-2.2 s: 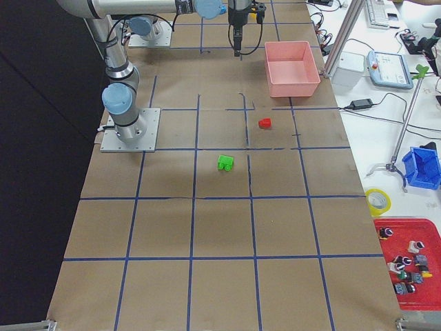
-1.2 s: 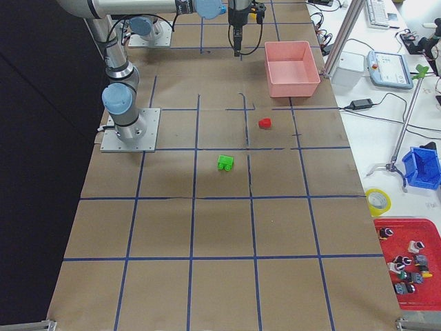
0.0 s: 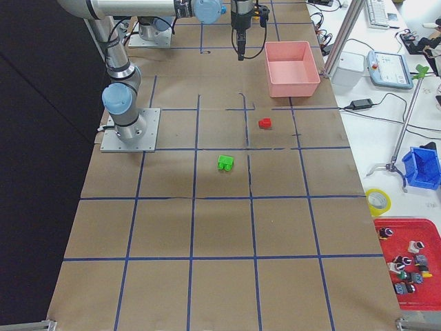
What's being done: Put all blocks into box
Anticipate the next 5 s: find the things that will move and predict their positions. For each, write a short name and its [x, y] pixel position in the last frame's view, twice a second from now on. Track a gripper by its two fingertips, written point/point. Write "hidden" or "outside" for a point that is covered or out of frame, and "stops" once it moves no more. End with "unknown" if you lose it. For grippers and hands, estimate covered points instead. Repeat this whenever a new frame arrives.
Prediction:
green block: [225, 163] [225, 163] [225, 163] [225, 163] [225, 163] [225, 163] [225, 163] [225, 163] [227, 163] [246, 145] [268, 115]
robot's left gripper: outside outside outside outside outside [223, 2]/[212, 5] [223, 6]/[213, 10] [224, 10]/[213, 13] [224, 11]/[213, 14] stops
robot's right gripper: [241, 48]/[241, 61] [246, 72]/[249, 87] [240, 92]/[242, 108] [231, 124]/[227, 141] [230, 143]/[225, 159] [230, 151]/[225, 167] [226, 155]/[222, 171] [225, 157]/[221, 172] [224, 160]/[221, 171] [236, 153]/[233, 164] [272, 100]/[274, 111]

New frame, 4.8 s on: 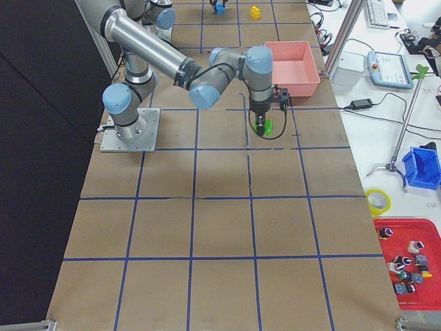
green block: [264, 127] [276, 90] [288, 53] [285, 51] [278, 61] [278, 61] hidden hidden [278, 61] stops
blue block: [220, 8] hidden hidden hidden hidden hidden hidden [290, 31] [287, 48] [289, 58] [290, 62]
robot's left gripper: [224, 11]/[215, 13] [226, 6]/[219, 9] outside outside outside outside [284, 8]/[287, 12] [288, 31]/[291, 37] [289, 46]/[291, 52] [290, 42]/[293, 51] [290, 8]/[294, 17]
robot's right gripper: [261, 124]/[261, 136] [284, 64]/[289, 73] [290, 39]/[296, 48] [288, 36]/[296, 48] [288, 35]/[296, 49] [290, 46]/[299, 61] [283, 68]/[293, 81] [274, 90]/[281, 102] [257, 112]/[262, 125] [257, 117]/[261, 129] [262, 116]/[263, 130]

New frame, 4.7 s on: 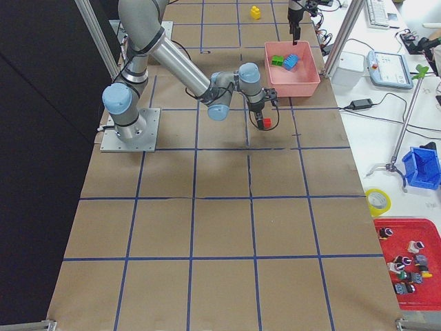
red block: [265, 123] [265, 123] [265, 123] [266, 122] [268, 121] [280, 93] [292, 66] [292, 55] [290, 51] [287, 62] [283, 74]
robot's left gripper: [292, 33]/[295, 43] [288, 0]/[292, 9] outside outside outside outside/[251, 1] [260, 4]/[250, 9] [262, 9]/[252, 14] [261, 13]/[252, 17] [258, 14]/[255, 16] [264, 1]/[260, 3]
robot's right gripper: [259, 117]/[262, 130] [263, 117]/[264, 130] [263, 118]/[264, 130] [264, 118]/[265, 129] [267, 120]/[267, 125] [281, 101]/[283, 107] [291, 65]/[293, 70] [289, 48]/[289, 54] [293, 44]/[294, 53] [293, 41]/[296, 55] [296, 37]/[301, 51]

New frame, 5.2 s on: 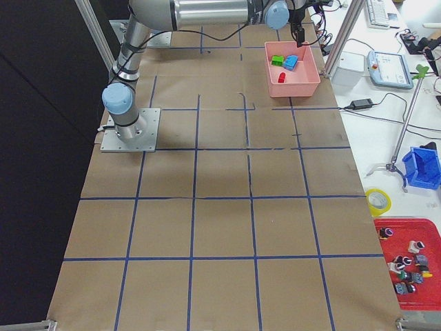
yellow block: hidden hidden [285, 3] [284, 17] [284, 37] [284, 58] stops
robot's left gripper: outside outside outside [286, 23]/[287, 26] [285, 49]/[286, 52] [287, 48]/[289, 55] [287, 19]/[290, 29] outside/[266, 3] outside outside outside
robot's right gripper: [294, 35]/[299, 48] [264, 34]/[270, 47] [236, 44]/[240, 58] [233, 43]/[237, 56] [235, 42]/[237, 56] [236, 42]/[239, 55] stops

